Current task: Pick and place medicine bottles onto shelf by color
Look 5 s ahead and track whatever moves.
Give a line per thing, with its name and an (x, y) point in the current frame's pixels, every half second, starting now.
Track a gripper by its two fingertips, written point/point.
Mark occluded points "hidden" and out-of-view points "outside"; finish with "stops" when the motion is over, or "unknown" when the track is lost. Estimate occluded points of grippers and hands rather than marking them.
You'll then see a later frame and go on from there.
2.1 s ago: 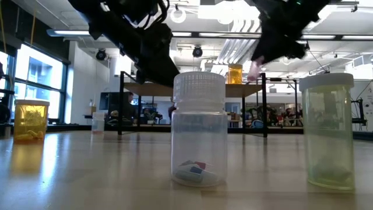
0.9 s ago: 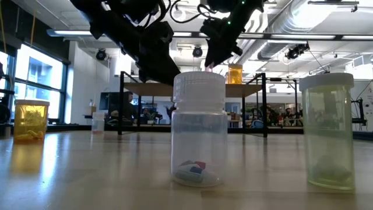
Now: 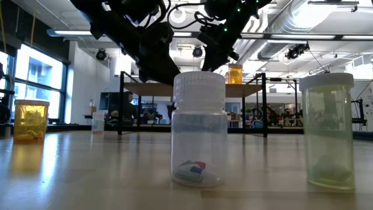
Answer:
robot's left gripper: (179, 85)/(182, 80) (179, 85)/(182, 80) (179, 85)/(182, 80) (179, 85)/(182, 81) (180, 84)/(183, 79) (180, 83)/(184, 78) (180, 83)/(184, 78) (171, 78)/(174, 72) (145, 77)/(145, 70) (116, 81)/(112, 73) (105, 75)/(96, 60)
robot's right gripper: (204, 72)/(208, 74) (203, 72)/(209, 74) (204, 69)/(211, 71) (206, 61)/(213, 63) (218, 61)/(225, 64) (219, 61)/(227, 65) (221, 60)/(228, 62) (236, 40)/(239, 45) (251, 60)/(252, 65) (258, 74)/(259, 80) (261, 71)/(263, 76)

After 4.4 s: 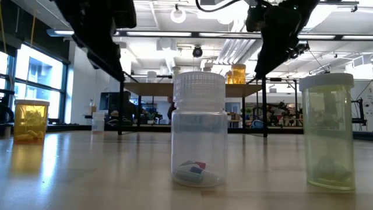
clear bottle with colorful pills: (199, 129) (199, 129) (199, 129) (199, 129) (199, 129) (199, 129) (199, 129) (199, 129) (203, 123) (209, 102) (195, 83)
robot's left gripper: (123, 80)/(121, 73) (102, 77)/(94, 65) (146, 54)/(128, 29) (176, 56)/(148, 34) (201, 68)/(176, 42) (208, 83)/(188, 62) (223, 101)/(210, 85) (222, 107)/(215, 93) (222, 99)/(218, 89) (227, 95)/(230, 87) (205, 49)/(208, 42)
robot's right gripper: (256, 73)/(258, 78) (261, 71)/(262, 76) (257, 67)/(259, 73) (254, 64)/(256, 71) (253, 63)/(255, 71) (252, 62)/(254, 70) (251, 61)/(253, 69) (251, 60)/(253, 69) (251, 60)/(253, 69) (249, 55)/(251, 65) (241, 35)/(242, 46)

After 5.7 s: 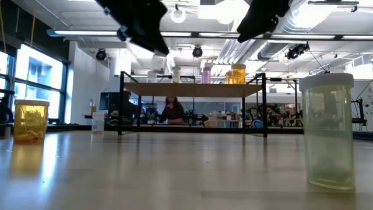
clear bottle with colorful pills: (157, 64) (153, 70) (150, 74) stops
robot's left gripper: (164, 52)/(169, 52) (154, 64)/(160, 64) (149, 72)/(155, 72) (150, 75)/(156, 73) (148, 76)/(156, 74) (147, 76)/(157, 74) (149, 72)/(160, 70) (147, 54)/(156, 51) (153, 49)/(158, 44) (162, 48)/(166, 38) (169, 56)/(173, 46)
robot's right gripper: (239, 33)/(239, 42) (237, 43)/(238, 49) (234, 51)/(236, 55) (233, 56)/(237, 58) (233, 56)/(237, 59) (233, 56)/(237, 59) (233, 56)/(237, 59) (233, 56)/(237, 59) (240, 60)/(242, 63) (273, 61)/(273, 65) (320, 53)/(318, 63)

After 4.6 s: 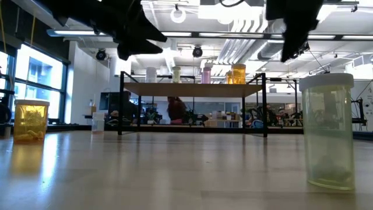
robot's left gripper: (163, 50)/(167, 40) (168, 57)/(173, 48) (169, 54)/(172, 43) (168, 54)/(172, 41) (168, 54)/(172, 41) (168, 54)/(172, 41) (168, 54)/(172, 41) (168, 55)/(172, 42) (167, 56)/(171, 43) (167, 56)/(171, 43) (162, 66)/(166, 56)
robot's right gripper: (282, 57)/(282, 63) (331, 49)/(327, 61) outside outside outside outside outside outside outside outside (351, 63)/(346, 64)

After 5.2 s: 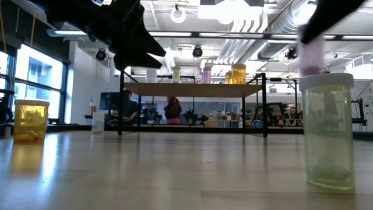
pink pill bottle: (311, 50) (240, 30) (229, 42) (218, 54) (210, 61) (209, 67) (208, 72) stops
robot's right gripper: (303, 45)/(301, 47) (236, 21)/(237, 24) (212, 12)/(215, 15) (207, 42)/(210, 44) (207, 56)/(211, 58) (206, 64)/(209, 65) (204, 69)/(208, 70) (205, 71)/(209, 72) stops

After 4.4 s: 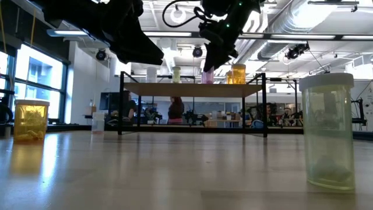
robot's left gripper: (162, 62)/(164, 57) (162, 62)/(164, 57) (162, 62)/(164, 57) (162, 62)/(164, 57) (162, 62)/(164, 57) (162, 62)/(164, 57) (162, 62)/(165, 55) (164, 59)/(167, 51) (165, 57)/(168, 49) (164, 52)/(164, 42) (139, 23)/outside
robot's right gripper: (205, 71)/(209, 73) (205, 71)/(210, 73) (206, 68)/(211, 70) (207, 55)/(213, 58) (226, 43)/(229, 47) (235, 19)/(236, 29) (247, 2)/(245, 17) outside/(255, 5) (265, 3)/(261, 15) (265, 15)/(264, 30) (306, 25)/(295, 42)

